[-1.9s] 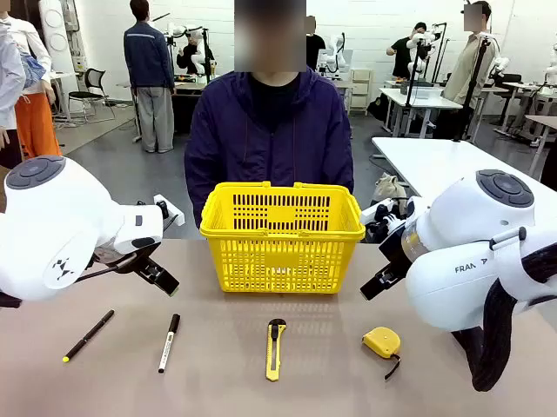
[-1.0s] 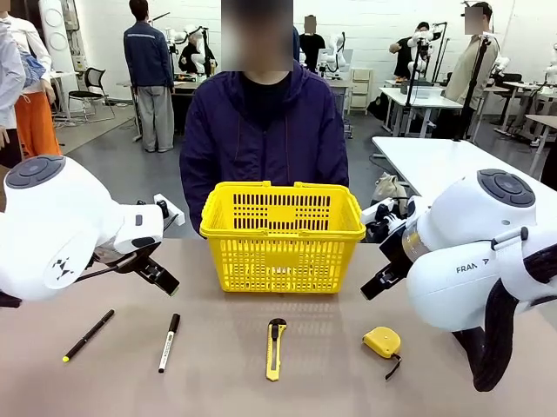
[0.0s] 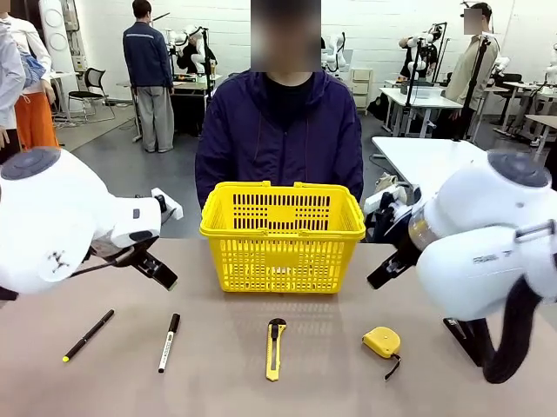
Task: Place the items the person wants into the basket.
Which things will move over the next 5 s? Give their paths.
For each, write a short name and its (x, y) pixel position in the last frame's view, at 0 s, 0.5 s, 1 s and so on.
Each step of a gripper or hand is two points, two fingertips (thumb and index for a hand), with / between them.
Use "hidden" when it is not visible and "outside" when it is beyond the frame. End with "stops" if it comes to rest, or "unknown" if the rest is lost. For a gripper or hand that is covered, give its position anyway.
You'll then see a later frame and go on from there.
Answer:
hand on the right: outside outside outside outside outside outside outside outside outside (366, 142)/(371, 146) (369, 174)/(375, 184)
robot's left gripper: (171, 286)/(143, 266) (150, 229)/(119, 208) (141, 208)/(109, 186) (138, 201)/(110, 187) (38, 172)/(26, 174) outside outside outside stops
robot's right gripper: (402, 262)/(373, 283) (457, 205)/(421, 230) (467, 192)/(429, 218) (474, 191)/(439, 209) outside/(546, 198) outside outside outside stops

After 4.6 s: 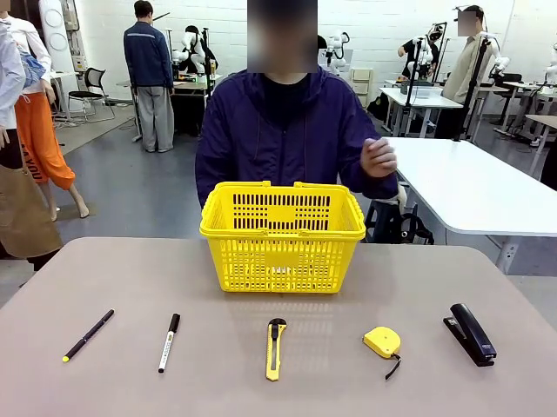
hand on the right: (366, 142)/(371, 146) (369, 182)/(376, 194) (372, 223)/(381, 241) (375, 264)/(386, 289) (375, 263)/(386, 288) (374, 262)/(383, 288) (376, 263)/(386, 288) (376, 257)/(386, 278) (374, 248)/(384, 264) (367, 230)/(376, 241) outside
robot's right gripper: outside outside outside (540, 248)/(526, 252) (452, 285)/(431, 301) (431, 300)/(408, 319) (431, 300)/(409, 320) (424, 303)/(403, 325) (405, 321)/(383, 346) (393, 318)/(371, 342) (392, 326)/(370, 351)

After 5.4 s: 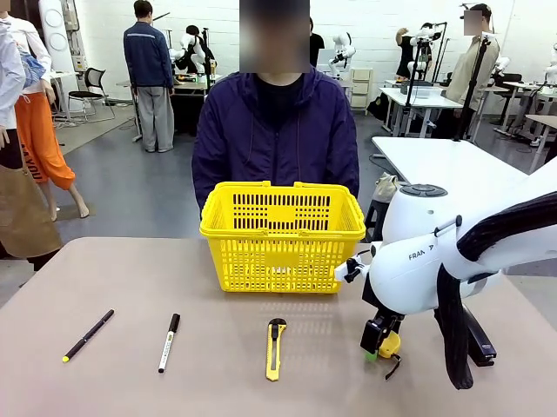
yellow tape measure: (382, 341) (383, 343) (395, 317) (402, 276) (404, 224) (381, 216) (322, 182) (311, 179) (312, 189) (310, 208) (307, 221)
robot's right gripper: (391, 335)/(373, 355) (387, 337)/(376, 350) (393, 325)/(378, 342) (426, 233)/(408, 255) (409, 217)/(392, 237) (384, 209)/(366, 227) (333, 182)/(315, 193) (320, 177)/(302, 187) (320, 179)/(302, 189) (319, 210)/(302, 217) (315, 230)/(299, 237)

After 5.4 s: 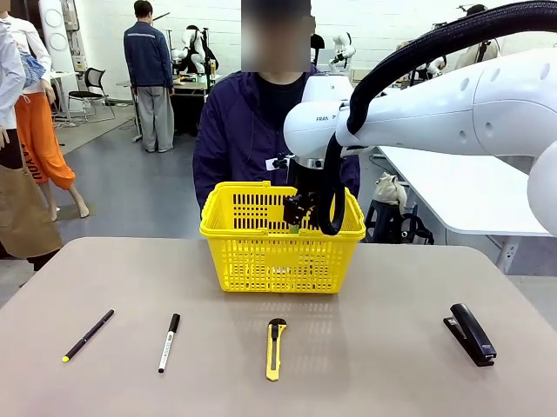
yellow tape measure: (305, 224) (302, 276) stops
robot's right gripper: (315, 225)/(296, 234) (317, 221)/(294, 232) (339, 184)/(314, 196) (421, 190)/(390, 202) (425, 225)/(395, 239) (426, 221)/(396, 235) (426, 221)/(396, 235) (435, 216)/(404, 229) (546, 178)/(544, 180) outside outside

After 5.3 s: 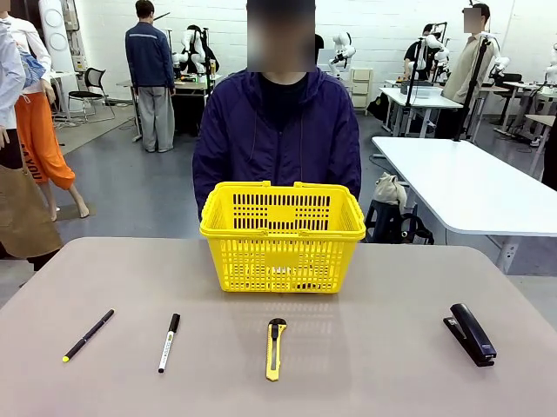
hand on the left: outside (209, 198)/(205, 208) (130, 234)/(112, 240) (126, 260)/(109, 277) (127, 267)/(110, 287) (133, 264)/(116, 284) (140, 260)/(122, 279) (145, 258)/(126, 276) stops
robot's left gripper: outside outside outside outside outside (71, 283)/(50, 260) (101, 318)/(78, 296) (99, 327)/(76, 306) (99, 327)/(77, 305) (101, 334)/(79, 313) (104, 344)/(83, 321)

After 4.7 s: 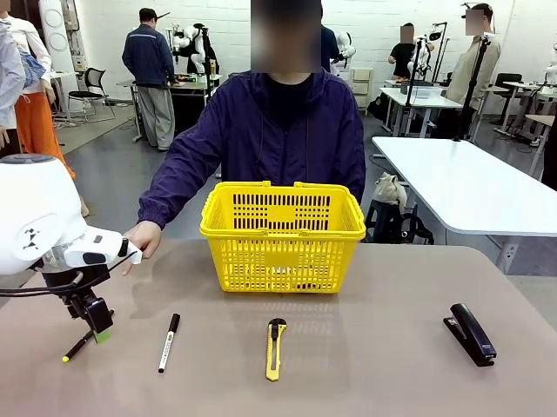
black pen with yellow end: (89, 335) (89, 335) (89, 336) (87, 328) (69, 288) (51, 249) (41, 232) (41, 230) (149, 201) (221, 202) (265, 209)
hand on the left: (145, 256)/(124, 275) (145, 256)/(126, 273) (146, 256)/(126, 273) (149, 254)/(130, 270) (158, 241)/(144, 251) (166, 228)/(157, 232) outside outside outside outside outside
robot's left gripper: (102, 339)/(81, 317) (103, 346)/(82, 324) (99, 344)/(86, 330) (97, 337)/(92, 331) (94, 332)/(92, 329) (62, 257)/(60, 254) (49, 232)/(48, 229) (51, 232)/(50, 228) (149, 203)/(148, 199) (251, 193)/(250, 190) (272, 214)/(272, 211)

